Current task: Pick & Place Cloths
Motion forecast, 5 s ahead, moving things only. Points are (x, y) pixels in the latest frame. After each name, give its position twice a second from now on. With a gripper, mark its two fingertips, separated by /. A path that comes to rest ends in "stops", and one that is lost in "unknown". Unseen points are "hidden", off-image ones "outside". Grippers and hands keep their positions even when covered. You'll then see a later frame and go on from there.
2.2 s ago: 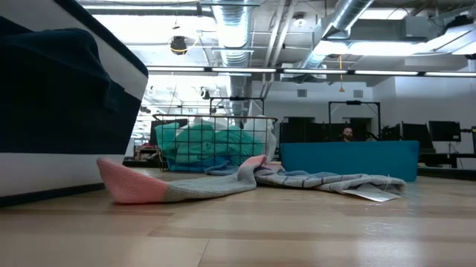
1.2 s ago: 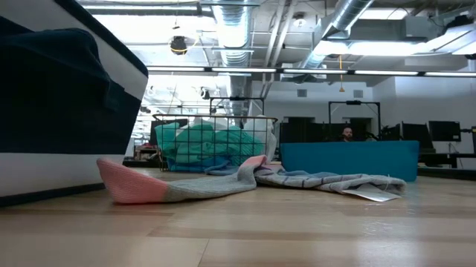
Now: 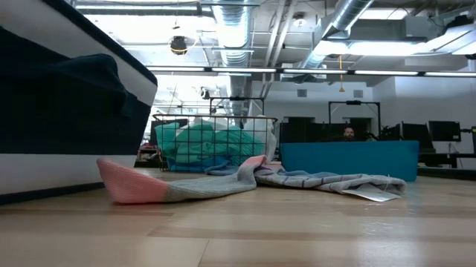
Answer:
robot's right gripper: outside outside outside outside outside outside outside outside outside outside (266, 35)/(276, 52)

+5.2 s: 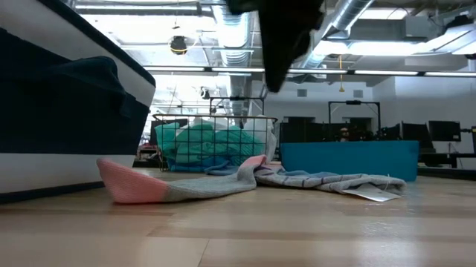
gray and pink sock: (192, 182) (194, 182) (197, 182) (204, 156) (233, 117) (277, 108) (304, 105) (321, 101) (335, 114) (336, 129) (338, 144)
robot's right gripper: (269, 89)/(272, 94) (219, 136)/(224, 130) (221, 187)/(228, 177) (217, 152)/(217, 152) (241, 50)/(241, 50) (294, 65)/(294, 65) (317, 62)/(317, 62) (333, 58)/(333, 58) (338, 86)/(338, 86) (335, 105)/(335, 105) (351, 131)/(351, 131)

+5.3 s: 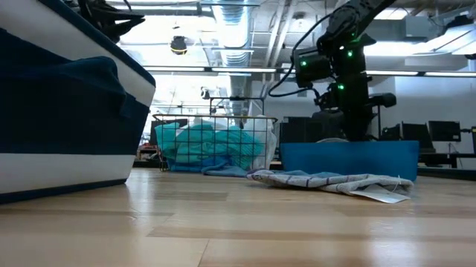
blue sock: (269, 172) (269, 172) (269, 172) (269, 172) (269, 172) (269, 172) (267, 163) (277, 143) (308, 123) (339, 104) (337, 137)
robot's left gripper: (144, 19)/(144, 19) outside (120, 33)/(120, 33) (126, 64)/(126, 64) (126, 59)/(126, 59) (126, 61)/(126, 61) (119, 50)/(119, 50) (113, 43)/(113, 43) (119, 46)/(119, 46) stops
robot's right gripper: (356, 148)/(356, 148) (338, 140)/(349, 136) (284, 92)/(301, 96) (282, 140)/(300, 141) (282, 174)/(299, 172) (284, 183)/(288, 182) (281, 170)/(281, 170) (288, 101)/(288, 101) (328, 80)/(328, 80) (339, 76)/(339, 76) (338, 125)/(338, 125)

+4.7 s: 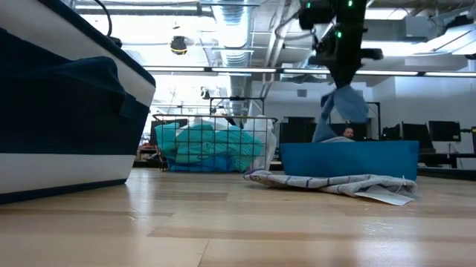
blue sock: (340, 116) (335, 151) hidden hidden hidden hidden hidden hidden hidden hidden hidden
striped gray cloth with tag: (336, 185) (336, 185) (336, 185) (336, 185) (336, 185) (336, 185) (335, 183) (331, 150) (334, 110) (360, 132) (361, 148)
robot's right gripper: (341, 92)/(341, 92) (336, 144)/(336, 144) (335, 173)/(337, 172) (319, 125)/(332, 126) (313, 79)/(320, 91) (321, 163)/(328, 167) (334, 207)/(340, 200) (315, 162)/(316, 162) (331, 96)/(331, 96) (361, 130)/(361, 130) (349, 144)/(353, 143)

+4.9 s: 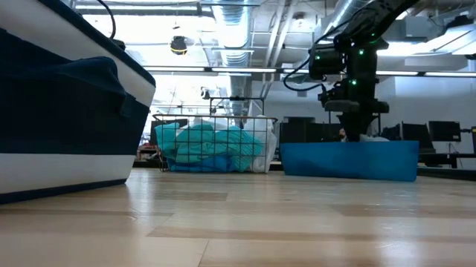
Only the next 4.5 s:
robot's right gripper: (353, 147)/(355, 146) (328, 93)/(338, 98) outside (367, 13)/(365, 19) (373, 42)/(373, 42) (374, 61)/(374, 62) stops

